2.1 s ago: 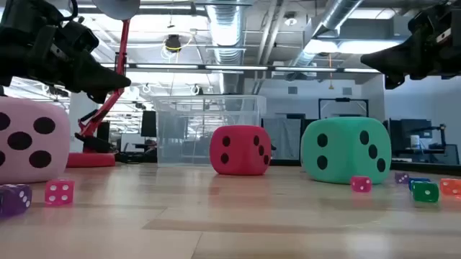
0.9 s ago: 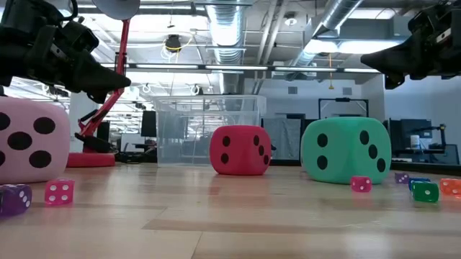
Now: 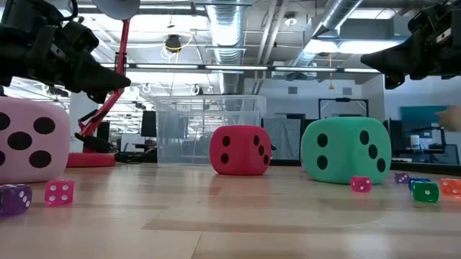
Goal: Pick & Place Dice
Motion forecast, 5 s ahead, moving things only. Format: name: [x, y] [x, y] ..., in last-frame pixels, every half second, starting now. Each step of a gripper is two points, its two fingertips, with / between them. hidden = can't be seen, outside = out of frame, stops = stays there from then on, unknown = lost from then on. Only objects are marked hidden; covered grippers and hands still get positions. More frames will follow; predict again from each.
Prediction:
robot's left gripper: [130, 84]/[130, 83] [130, 84]/[130, 83] [130, 84]/[130, 83] [130, 84]/[130, 83] [130, 84]/[130, 83] [130, 84]/[130, 83] [130, 84]/[130, 83] [133, 68]/[133, 67] stops
robot's right gripper: [362, 60]/[361, 61] [362, 60]/[361, 61] [362, 60]/[361, 61] [362, 60]/[361, 61] [362, 60]/[361, 61] [362, 60]/[361, 61] [361, 60]/[361, 61] [361, 64]/[361, 64] [360, 65]/[360, 65] [359, 59]/[358, 60] [358, 45]/[358, 45]

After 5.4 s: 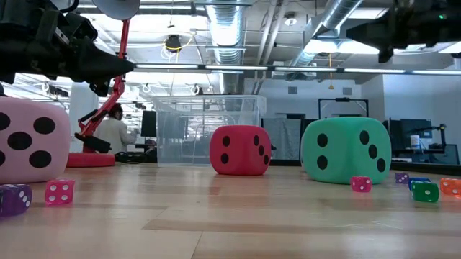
robot's right gripper: [344, 35]/[344, 36] [329, 44]/[329, 44] [321, 64]/[321, 64] [320, 86]/[320, 86] [322, 102]/[322, 102] [316, 106]/[315, 106] [318, 103]/[313, 108] [319, 102]/[313, 109] [321, 108]/[314, 114] [321, 117]/[315, 122] [319, 117]/[314, 122]

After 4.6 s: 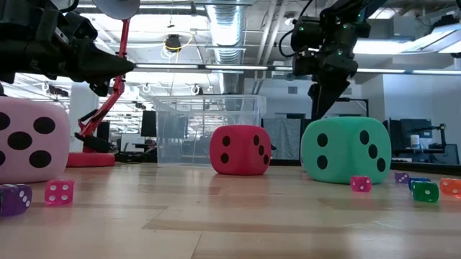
robot's right gripper: [319, 118]/[314, 123] [319, 117]/[313, 122] [318, 117]/[312, 122] [313, 116]/[307, 120] [313, 115]/[308, 121] [321, 121]/[313, 128] [323, 126]/[315, 131] [326, 134]/[318, 139] [326, 131]/[317, 134] stops

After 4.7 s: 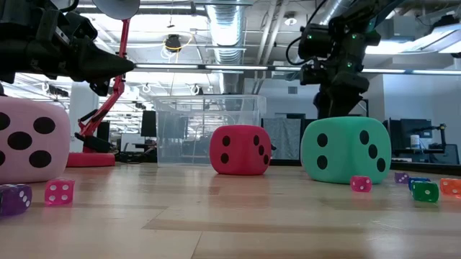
robot's right gripper: [327, 131]/[318, 133] [328, 129]/[318, 133] [329, 135]/[318, 138] [327, 131]/[317, 133] [327, 132]/[316, 133] [329, 134]/[317, 137] [327, 129]/[317, 132] [328, 132]/[317, 135] [328, 136]/[317, 138] [326, 145]/[317, 148] [326, 144]/[316, 148]

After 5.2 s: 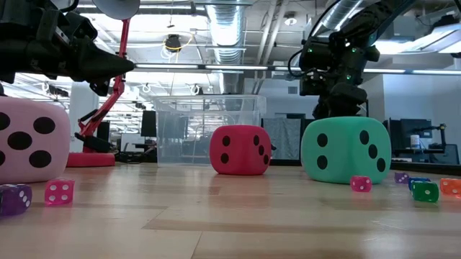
purple foam die: hidden hidden hidden [318, 152] [311, 142] [299, 126] [287, 109] [264, 78] [233, 61] [211, 74] [205, 70]
clear plastic bin: [209, 130] [209, 130] [209, 130] [209, 130] [208, 130] [208, 129] [207, 128] [199, 129] [191, 131] stops
robot's right gripper: [325, 144]/[316, 148] [324, 144]/[316, 148] [325, 144]/[317, 148] [321, 143]/[315, 147] [300, 133]/[297, 137] [296, 131]/[294, 136] [291, 111]/[291, 119] [255, 50]/[260, 63] [225, 34]/[232, 48] [205, 64]/[215, 75] [202, 54]/[212, 64]

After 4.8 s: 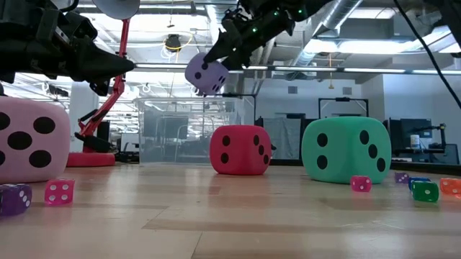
purple foam die: [207, 73] [201, 64] [198, 59] [197, 58] [197, 60] [196, 58] [200, 64] [210, 77] [211, 80] stops
robot's right gripper: [204, 60]/[213, 70] [199, 50]/[210, 62] [194, 41]/[205, 53] [196, 47]/[206, 59] [195, 44]/[205, 56] [194, 43]/[204, 55] [203, 58]/[215, 68] [208, 63]/[219, 78] [209, 70]/[220, 82] [207, 69]/[216, 80] [206, 68]/[216, 80]

